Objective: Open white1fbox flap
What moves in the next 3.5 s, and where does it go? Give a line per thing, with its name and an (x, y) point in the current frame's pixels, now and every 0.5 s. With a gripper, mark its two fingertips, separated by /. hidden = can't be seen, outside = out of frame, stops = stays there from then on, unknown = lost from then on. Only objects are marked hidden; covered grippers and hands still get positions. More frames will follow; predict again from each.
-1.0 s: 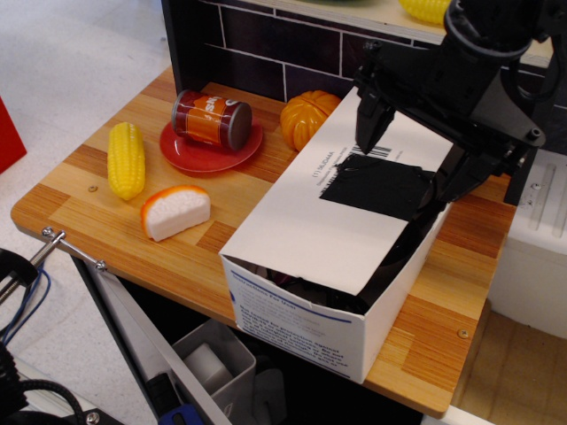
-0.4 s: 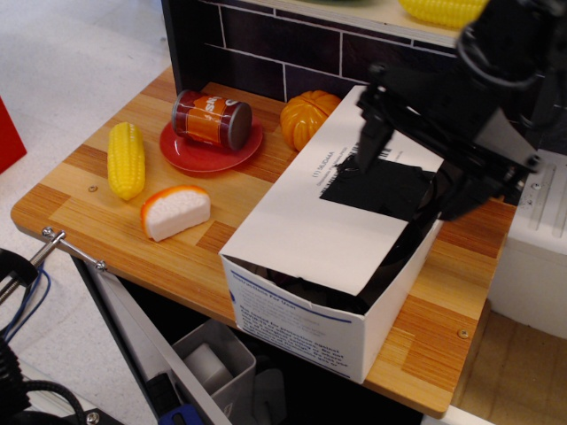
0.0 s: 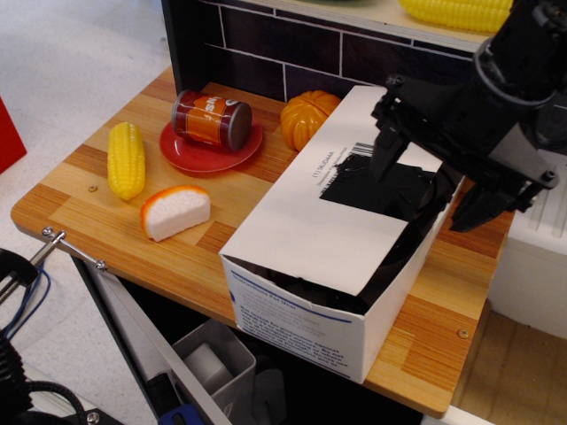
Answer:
white box flap with black tape: (346, 188) (345, 187) (344, 182) (333, 159) (307, 142) (273, 128) (250, 120) (231, 108)
white cardboard box: (346, 235) (346, 235) (346, 235) (346, 235) (346, 235) (345, 234) (342, 231) (320, 226)
black robot gripper: (377, 178)/(455, 230) (350, 176)/(421, 234) (343, 159)/(411, 221) (339, 89)/(393, 161) (281, 53)/(330, 127) (234, 35)/(278, 107) (188, 42)/(227, 113) (162, 51)/(213, 112)

